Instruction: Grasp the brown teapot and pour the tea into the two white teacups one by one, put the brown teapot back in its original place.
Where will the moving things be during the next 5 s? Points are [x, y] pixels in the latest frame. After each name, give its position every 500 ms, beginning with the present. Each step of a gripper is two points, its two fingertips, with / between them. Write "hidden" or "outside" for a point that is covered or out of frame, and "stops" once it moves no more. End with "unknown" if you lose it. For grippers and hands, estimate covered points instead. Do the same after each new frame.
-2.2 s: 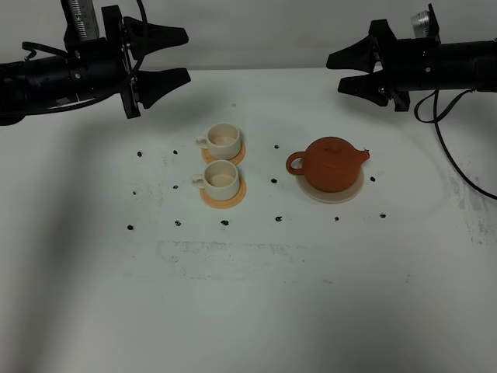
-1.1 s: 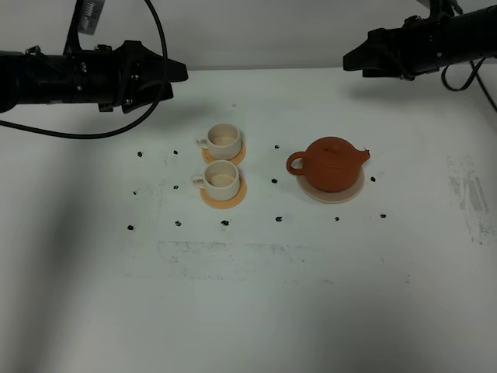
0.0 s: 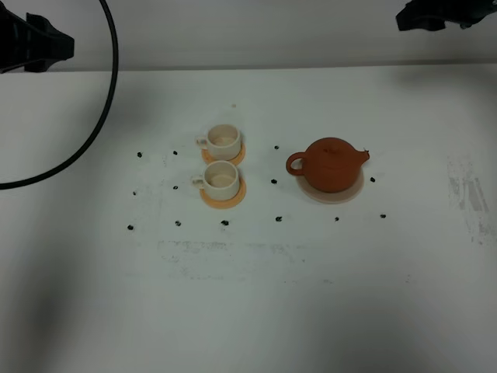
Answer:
left gripper: [74, 46]/[64, 50] [5, 69]/[1, 75] outside outside outside outside outside outside outside outside outside
right gripper: [398, 22]/[407, 23] [394, 17]/[408, 26] [316, 87]/[330, 99] [277, 123]/[291, 135] [265, 137]/[279, 145] [254, 150]/[267, 156] [262, 151]/[275, 155] [275, 152]/[288, 155] [279, 157]/[291, 161] [283, 158]/[295, 162] [289, 160]/[301, 164]

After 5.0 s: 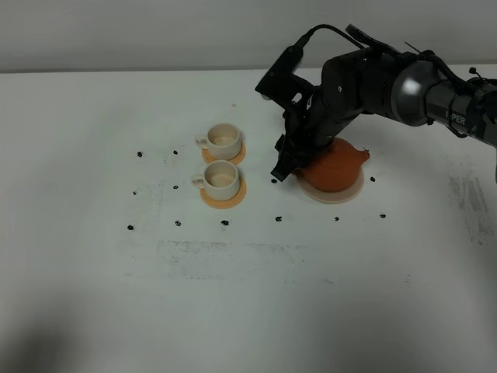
right gripper: [289, 159]/[301, 163] [290, 164]/[300, 167] [287, 167]/[298, 170] [287, 169]/[298, 172] [290, 176]/[301, 179] [286, 165]/[297, 168] [273, 143]/[285, 147] [260, 122]/[273, 125] [247, 101]/[262, 104] [255, 149]/[270, 152] [262, 178]/[277, 181]

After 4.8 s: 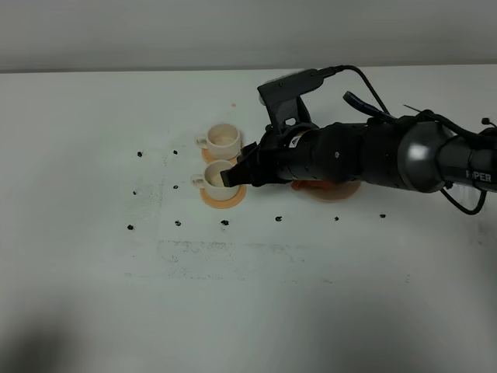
right gripper: [261, 174]/[276, 177] [266, 186]/[281, 188] [281, 192]/[296, 193] [292, 199]/[304, 199] [299, 202]/[311, 202] [303, 202]/[315, 201] [307, 199]/[319, 198] [315, 171]/[329, 170] [319, 165]/[333, 164] [318, 182]/[332, 181] [319, 194]/[333, 194]

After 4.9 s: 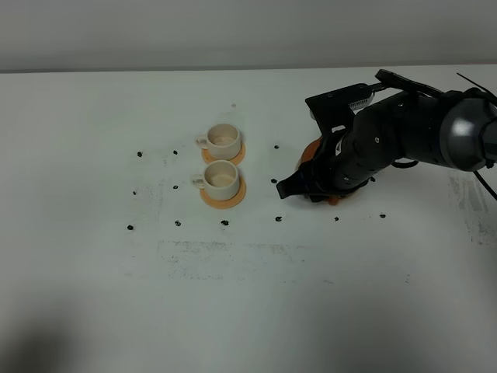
brown teapot: [329, 164] [328, 165] [328, 166] [328, 166] [328, 166] [328, 166] [328, 166] [328, 166] [327, 166] [326, 163] [322, 145]
right gripper: [318, 194]/[332, 194] [324, 195]/[337, 194] [328, 189]/[342, 188] [341, 174]/[357, 171] [349, 166]/[369, 161] [343, 180]/[369, 173] [342, 185]/[366, 177] [342, 186]/[360, 180] [346, 187]/[354, 184] [349, 182]/[355, 179] [346, 166]/[352, 163]

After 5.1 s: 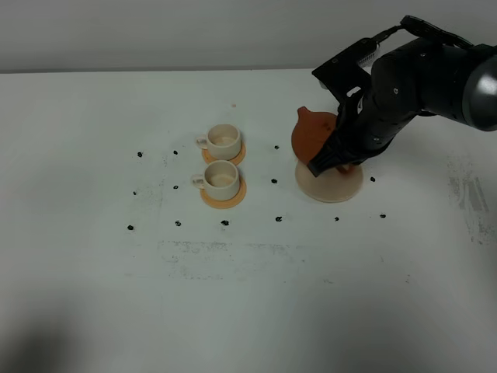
brown teapot: [321, 140] [275, 148] [270, 162] [261, 162] [260, 162] [264, 159] [265, 156] [264, 154] [263, 150] stops
right gripper: [346, 162]/[351, 159] [303, 167]/[307, 163] [300, 175]/[303, 170] [292, 171]/[295, 166] [293, 167]/[294, 161] [296, 160]/[296, 155] [297, 157]/[296, 151] [296, 153]/[295, 148] [295, 150]/[294, 144] stops

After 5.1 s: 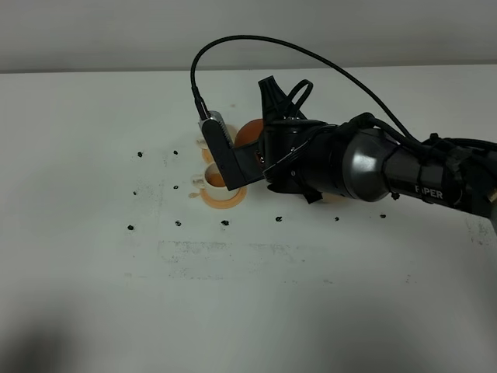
brown teapot: [260, 148] [261, 144] [260, 144] [259, 144] [259, 143] [259, 140] [257, 138] [258, 142] [254, 159] [235, 188] [220, 212]
right gripper: [293, 146]/[290, 141] [293, 141]/[290, 136] [291, 141]/[289, 136] [290, 141]/[287, 136] [290, 139]/[287, 135] [289, 137]/[286, 132] [288, 135]/[285, 131] [288, 139]/[286, 134] [286, 159]/[285, 154] [269, 194]/[270, 188] [255, 223]/[258, 218]

